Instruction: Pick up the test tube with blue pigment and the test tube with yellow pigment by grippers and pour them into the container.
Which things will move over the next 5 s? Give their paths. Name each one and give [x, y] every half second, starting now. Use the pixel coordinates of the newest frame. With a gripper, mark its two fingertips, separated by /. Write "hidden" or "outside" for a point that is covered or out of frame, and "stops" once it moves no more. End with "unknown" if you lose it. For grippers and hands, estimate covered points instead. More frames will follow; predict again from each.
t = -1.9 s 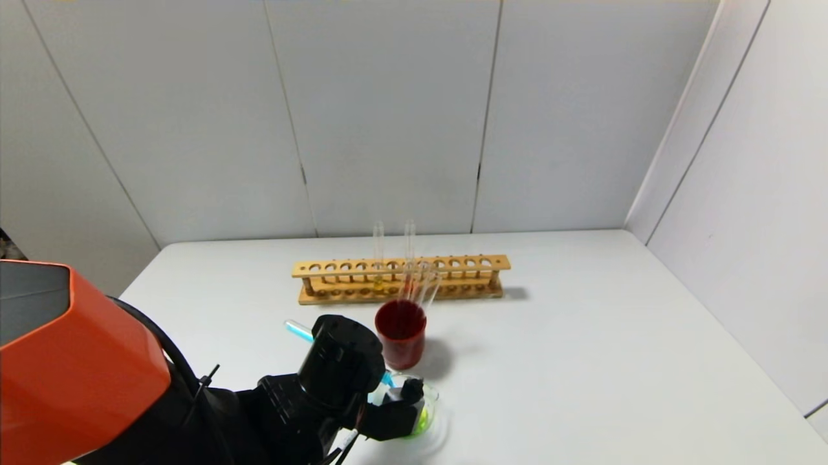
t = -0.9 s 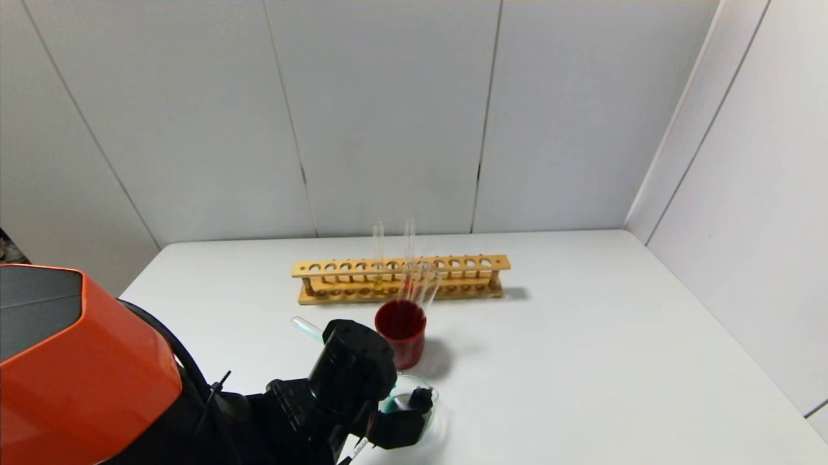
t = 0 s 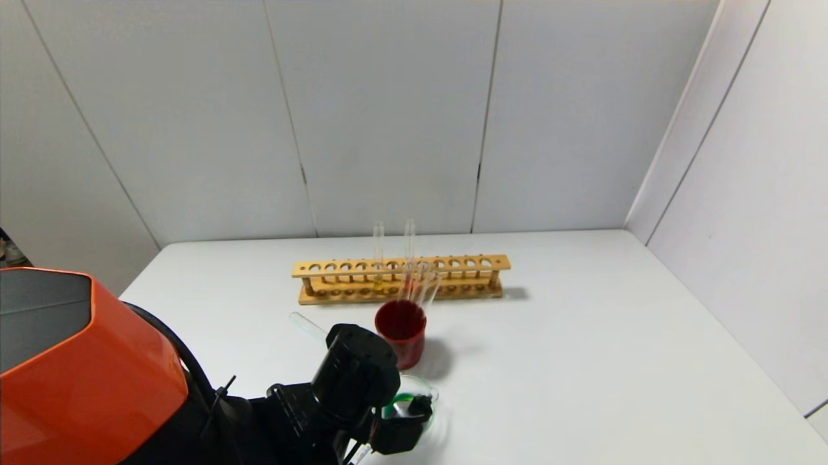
test tube with blue pigment: [349, 351] [352, 342] [353, 342] [354, 343] [355, 344] [356, 340] [357, 317] [358, 294] [358, 268] hidden hidden
robot's left gripper: [361, 351]/[357, 361] [363, 342]/[358, 351] [364, 342]/[359, 351] [363, 345]/[357, 354] [365, 348]/[359, 356] [365, 349]/[358, 357] [367, 344]/[360, 352] [378, 323]/[372, 331] [364, 261]/[367, 271] [356, 244]/[367, 250] [378, 251]/[390, 253]

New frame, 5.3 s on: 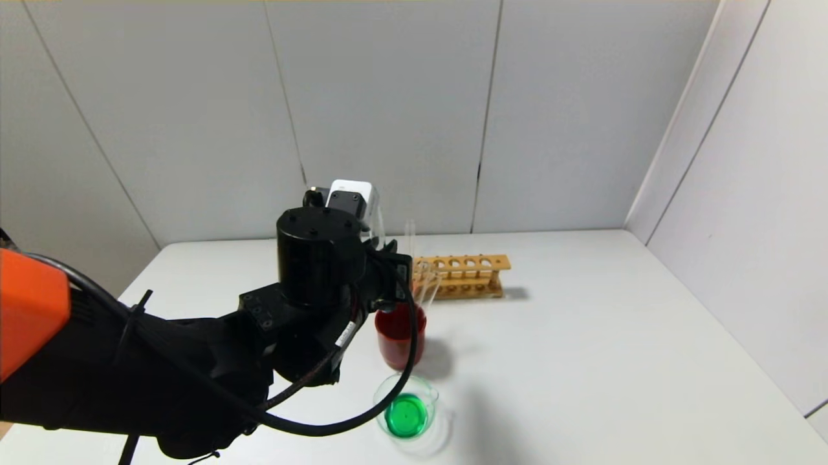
test tube with blue pigment: [380, 264] [398, 285] [404, 300] [405, 303] stops
robot's left gripper: [382, 245]/[393, 246] [395, 263]/[405, 264] [396, 277]/[406, 279] [384, 277]/[422, 285] [330, 233]/[397, 247] [73, 191]/[190, 197] outside outside outside outside outside

